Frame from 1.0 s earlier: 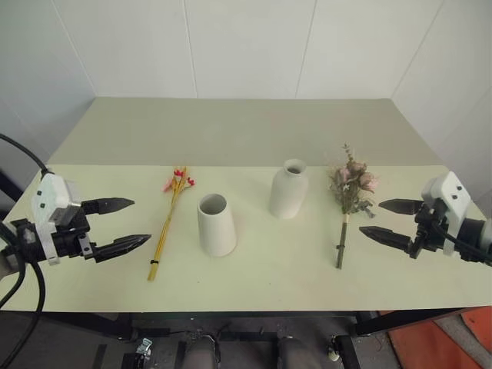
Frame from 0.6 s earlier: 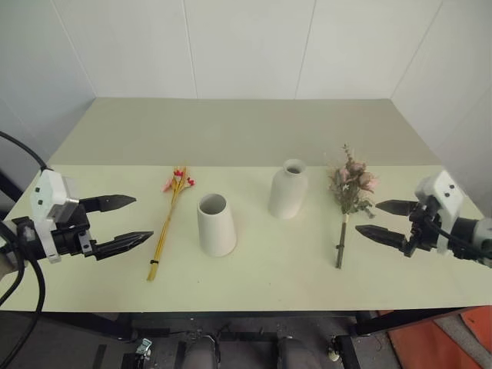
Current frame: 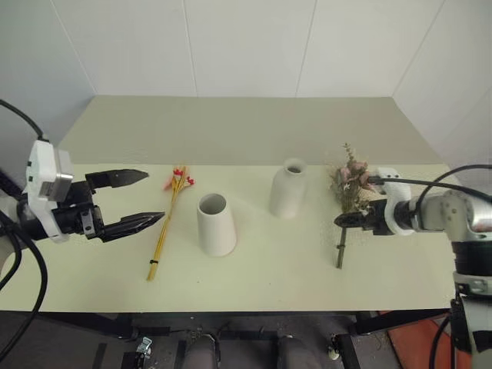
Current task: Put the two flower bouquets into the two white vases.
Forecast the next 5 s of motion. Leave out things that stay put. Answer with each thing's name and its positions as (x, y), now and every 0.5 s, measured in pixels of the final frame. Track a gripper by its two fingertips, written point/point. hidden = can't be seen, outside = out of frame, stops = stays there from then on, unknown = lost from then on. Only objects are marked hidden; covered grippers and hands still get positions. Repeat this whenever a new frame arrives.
pink rose bouquet: (349, 199) (346, 197) (344, 177) (349, 42) (312, 32) (313, 39) (308, 52) (300, 72) (292, 95) (284, 114) (285, 115)
left gripper: (149, 175)/(165, 214) (155, 171)/(169, 211) (157, 177)/(171, 217) (161, 168)/(175, 207) (159, 164)/(177, 195) (159, 164)/(176, 196) (159, 165)/(176, 197) (159, 165)/(176, 197) (158, 165)/(175, 197) (157, 165)/(175, 198) (140, 183)/(161, 201)
right gripper: (342, 219)/(334, 222) (341, 215)/(336, 218) (346, 197)/(342, 199) (332, 85)/(327, 86) (300, 75)/(294, 75) (300, 82)/(294, 83) (293, 98)/(287, 100) (293, 114)/(282, 118) (296, 132)/(275, 139) (300, 147)/(272, 157) (327, 165)/(305, 188)

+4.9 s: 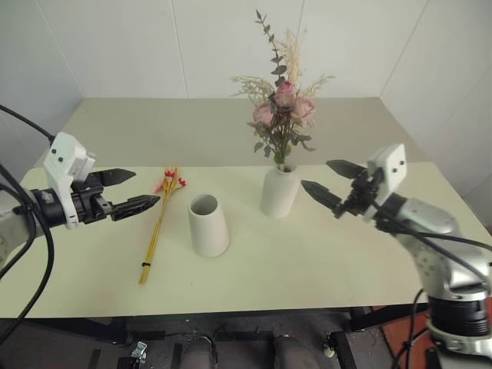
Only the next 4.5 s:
yellow wheat bouquet with red flowers: (162, 220) (162, 220) (156, 218) (136, 159) (164, 82) (191, 71) (208, 115) (213, 155) (207, 154) (208, 154)
left gripper: (136, 174)/(161, 198) (154, 218)/(160, 214) (156, 221)/(158, 218) (135, 174)/(138, 172) (168, 115)/(171, 116) (196, 108)/(200, 110) (204, 136)/(211, 143) (196, 167)/(209, 184) (146, 183)/(160, 214) (139, 185)/(151, 222)
right gripper: (326, 162)/(301, 181) (332, 178)/(325, 216) (331, 181)/(327, 221) (332, 184)/(329, 224) (335, 189)/(332, 227) (335, 192)/(331, 231) (336, 193)/(332, 232) (336, 194)/(332, 233) (341, 198)/(336, 236) (353, 197)/(345, 232)

